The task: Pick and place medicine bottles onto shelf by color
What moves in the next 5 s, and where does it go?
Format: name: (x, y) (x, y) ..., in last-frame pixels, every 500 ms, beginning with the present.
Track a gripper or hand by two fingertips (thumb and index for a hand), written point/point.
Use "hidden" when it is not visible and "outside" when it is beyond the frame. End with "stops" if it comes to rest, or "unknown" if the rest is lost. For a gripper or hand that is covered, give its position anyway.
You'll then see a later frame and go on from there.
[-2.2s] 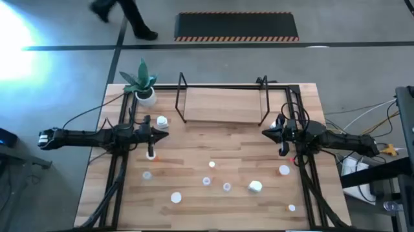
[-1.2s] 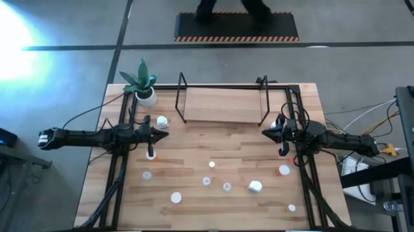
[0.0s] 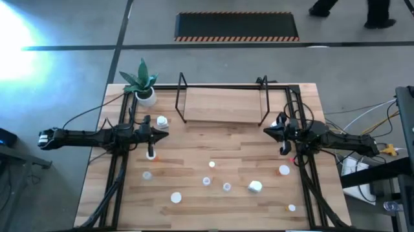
white square medicine bottle: (255, 187) (255, 187) (255, 187) hidden hidden hidden (233, 99) (238, 98) (246, 95) (249, 93) (250, 92)
human hand: outside outside outside outside outside outside outside outside (276, 225)/(283, 217) (282, 223)/(290, 214) (292, 230)/(299, 220)
robot's right gripper: (261, 131)/(261, 131) (253, 142)/(253, 140) (255, 163)/(255, 154) (255, 189)/(257, 175) (256, 191)/(259, 179) (251, 182)/(252, 175) (230, 120)/(231, 113) (248, 95)/(248, 89) (250, 96)/(249, 90) (253, 93)/(253, 86) (253, 87)/(255, 79)

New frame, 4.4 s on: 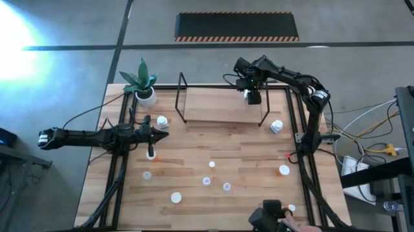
human hand: (279, 221)/(287, 213) (292, 230)/(299, 220) outside outside outside outside outside outside outside outside outside
robot's right gripper: (252, 94)/(252, 87) (254, 88)/(255, 80) (252, 106)/(254, 97) (270, 133)/(274, 125) (278, 134)/(283, 127) (278, 151)/(284, 139) (280, 170)/(286, 158) (281, 174)/(286, 161) (283, 177)/(286, 163) (280, 176)/(282, 168) (249, 158)/(252, 150)

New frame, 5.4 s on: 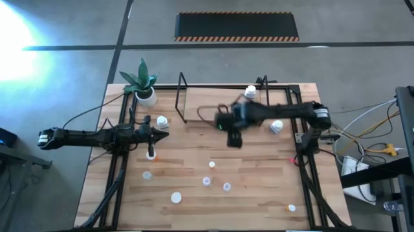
robot's right gripper: (232, 129)/(233, 121) (228, 104)/(229, 97) (225, 104)/(226, 97) (224, 106)/(224, 99) (223, 105)/(224, 96) (221, 101)/(222, 97) (221, 99)/(221, 99) (222, 101)/(222, 101) (222, 100)/(222, 100) (224, 98)/(225, 95) (229, 109)/(232, 102)

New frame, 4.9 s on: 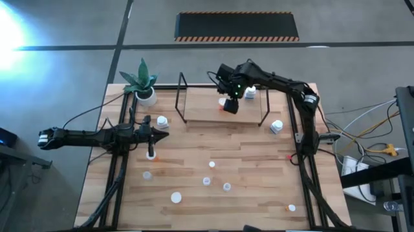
large orange pill bottle: (223, 104) hidden hidden hidden hidden hidden hidden (228, 92) stops
small orange pill bottle: (212, 165) (212, 165) (212, 165) (212, 165) (212, 165) (212, 165) (212, 165) (212, 165) (212, 165) (209, 158) (199, 127)
robot's right gripper: (230, 106)/(232, 99) (223, 116)/(227, 109) (218, 112)/(219, 111) (222, 102)/(222, 102) (227, 95)/(227, 95) (223, 93)/(223, 93) (223, 145)/(223, 145) (220, 165)/(219, 159) (209, 167)/(208, 161) (207, 163)/(207, 159) (195, 115)/(196, 111)

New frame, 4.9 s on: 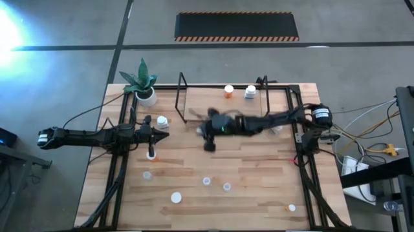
small orange pill bottle: (199, 131) (200, 111) (200, 90) stops
robot's right gripper: (195, 129)/(196, 125) (200, 86)/(202, 83) (197, 89)/(199, 86) (198, 89)/(201, 84) (199, 85)/(202, 79) (213, 113)/(215, 107) (237, 151)/(238, 147) (277, 146)/(280, 142) (278, 132)/(285, 125) (276, 125)/(284, 116) (274, 130)/(281, 122)

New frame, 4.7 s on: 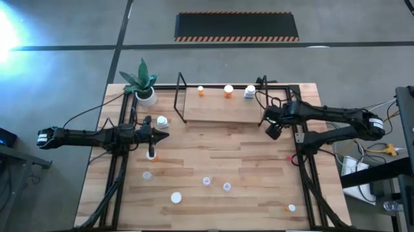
white square medicine bottle: hidden (275, 127) (267, 135) hidden hidden hidden hidden hidden (247, 103) stops
robot's right gripper: (275, 126)/(283, 118) (273, 133)/(279, 126) (262, 147)/(265, 140) (260, 142)/(266, 136) (268, 139)/(279, 133) (266, 137)/(275, 131) (255, 144)/(260, 140) (239, 124)/(240, 117) (249, 107)/(248, 101) (248, 105)/(247, 98) (251, 103)/(250, 95)

